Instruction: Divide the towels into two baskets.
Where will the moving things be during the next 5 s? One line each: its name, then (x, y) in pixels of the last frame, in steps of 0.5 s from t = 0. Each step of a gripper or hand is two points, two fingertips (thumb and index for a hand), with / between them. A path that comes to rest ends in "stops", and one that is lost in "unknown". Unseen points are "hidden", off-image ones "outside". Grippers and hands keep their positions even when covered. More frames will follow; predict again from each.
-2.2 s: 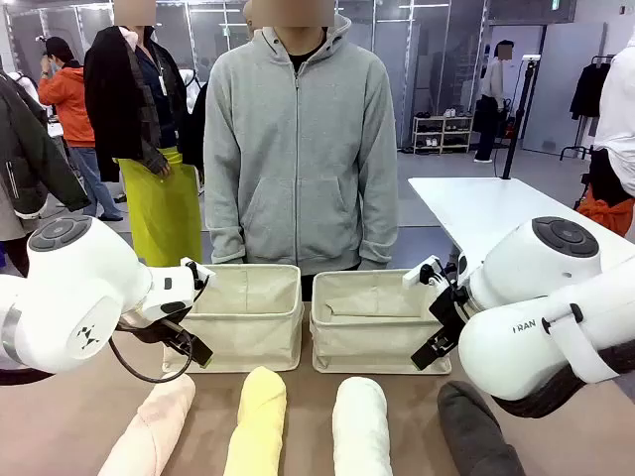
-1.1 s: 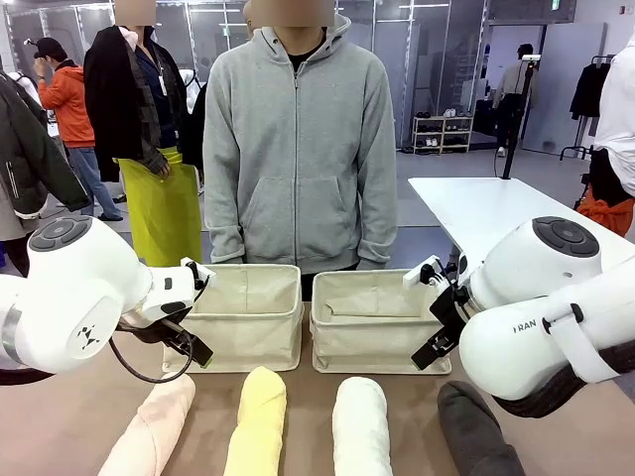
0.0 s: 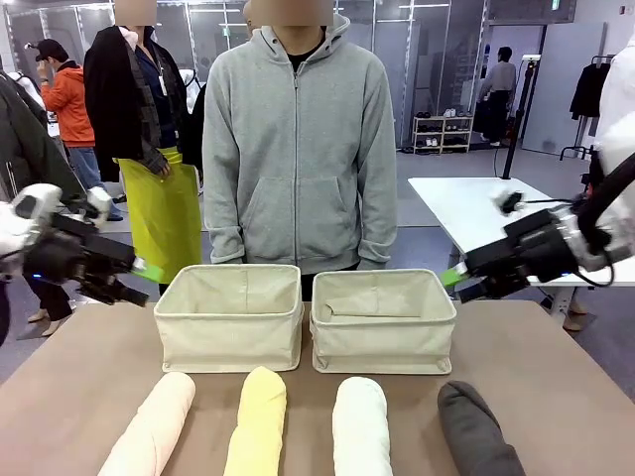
human hand: outside outside outside outside (250, 239)/(242, 256) (252, 251)/(242, 273) (245, 246)/(234, 268) (237, 243)/(225, 265) stops
robot's left gripper: (162, 282)/(149, 302) (36, 262)/(35, 297) outside outside outside outside (36, 296)/(18, 320) (107, 346)/(85, 352) (144, 362)/(112, 363) (172, 384)/(134, 387) (182, 406)/(142, 409)
robot's right gripper: (456, 298)/(440, 281) (572, 296)/(568, 262) outside stops

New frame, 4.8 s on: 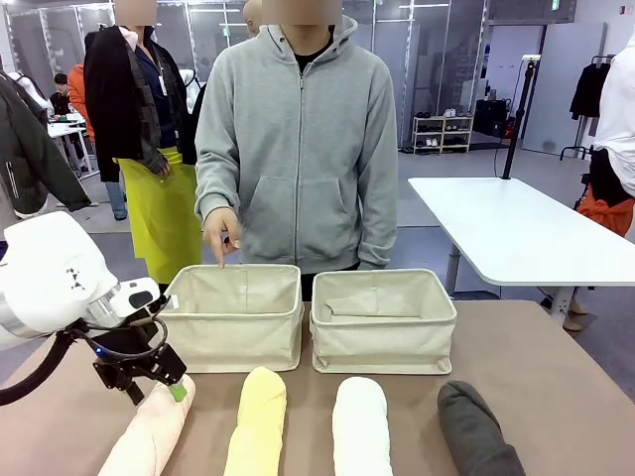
pale pink rolled towel: (150, 430) (150, 430) (150, 430) (148, 428) (128, 410) (95, 383) (110, 372) (150, 324) (208, 269) (218, 276) (221, 279)
human hand: (237, 246)/(222, 268) (237, 248)/(223, 271) (234, 251)/(220, 274) (233, 253)/(218, 276) (231, 253)/(216, 277) (232, 256)/(216, 280) (233, 258)/(218, 283) (234, 259)/(219, 284) (236, 254)/(222, 279) outside outside
robot's left gripper: (181, 400)/(141, 403) (182, 419)/(141, 420) (179, 434)/(150, 434) (173, 434)/(161, 435) (159, 396)/(144, 393) (133, 389)/(133, 375) (139, 389)/(141, 374) (182, 330)/(187, 315) (223, 281)/(229, 270) (235, 286)/(241, 275) (230, 293)/(241, 274)

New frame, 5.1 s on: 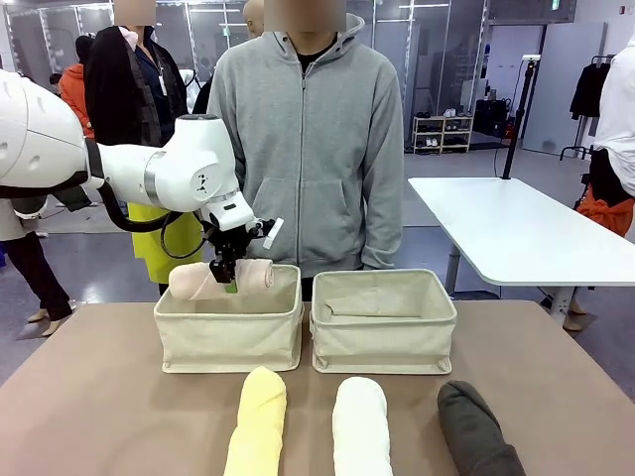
pale pink rolled towel: (220, 280) (234, 312) (236, 318) stops
robot's left gripper: (230, 292)/(242, 271) (230, 290)/(244, 266) (227, 291)/(240, 265) (231, 291)/(244, 266) (232, 291)/(244, 265) (208, 279)/(210, 257) (163, 309)/(161, 306) (40, 335)/(50, 354) outside outside/(5, 388) outside/(3, 388)

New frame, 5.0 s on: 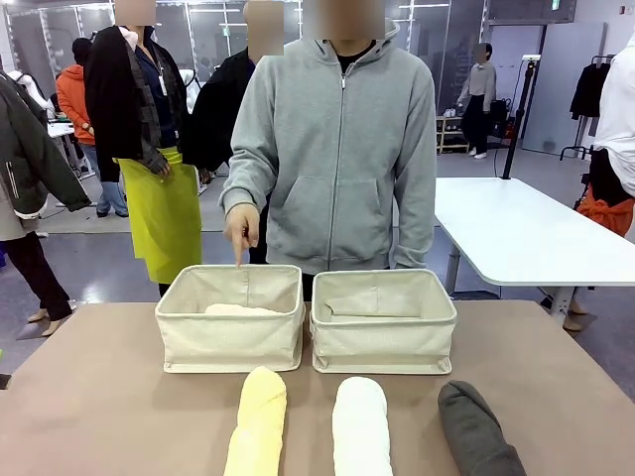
yellow rolled towel: (257, 428) (257, 428) (257, 428) (257, 428) (257, 428) (257, 428) (258, 428) (259, 428) (244, 408) (205, 356) (174, 330)
human hand: (253, 245)/(239, 268) (257, 247)/(242, 270) (249, 244)/(234, 269) (241, 245)/(229, 270) (238, 247)/(227, 273) (238, 249)/(228, 276) stops
robot's left gripper: outside/(3, 388) outside/(5, 388) (78, 345)/(77, 369) (193, 354)/(169, 378) (253, 395)/(219, 417) (264, 404)/(227, 425) (279, 418)/(241, 441) (277, 435)/(250, 450) (275, 435)/(257, 445) (237, 358)/(223, 362) (172, 336)/(170, 326)

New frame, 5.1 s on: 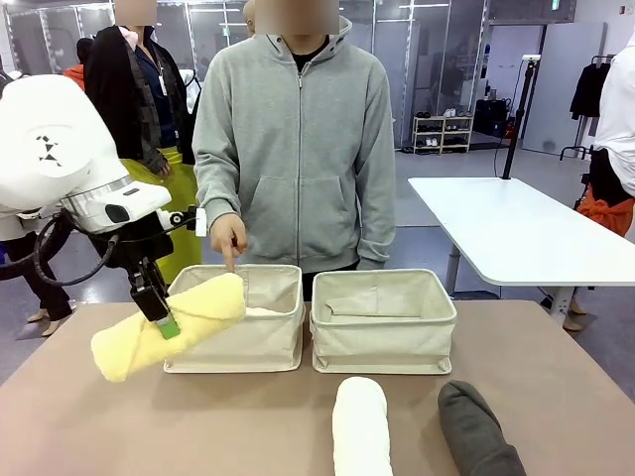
yellow rolled towel: (169, 326) (172, 322) (178, 298) (214, 274) (219, 287) (224, 299) hidden hidden hidden hidden hidden
robot's left gripper: (173, 335)/(173, 324) (176, 335)/(177, 323) (173, 304)/(177, 290) (216, 278)/(222, 267) (229, 289)/(235, 279) (223, 307)/(236, 287) (223, 301)/(235, 280) (221, 295)/(233, 274) (222, 297)/(234, 275) (221, 295)/(232, 274) (160, 268)/(177, 253)

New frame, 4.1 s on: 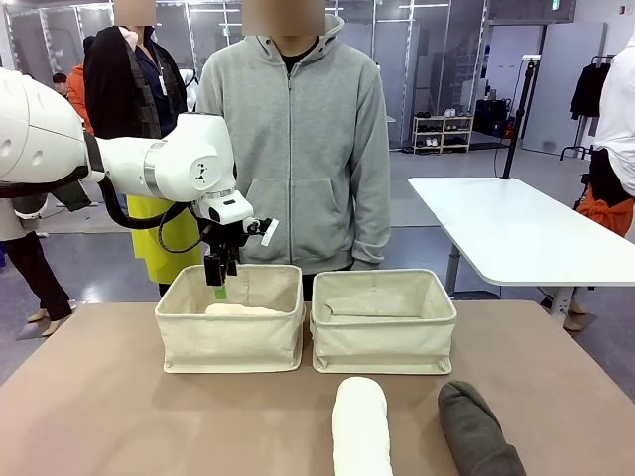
robot's left gripper: (222, 297)/(234, 275) (216, 291)/(228, 271) (137, 266)/(157, 250) (29, 286)/(53, 283) outside outside stops

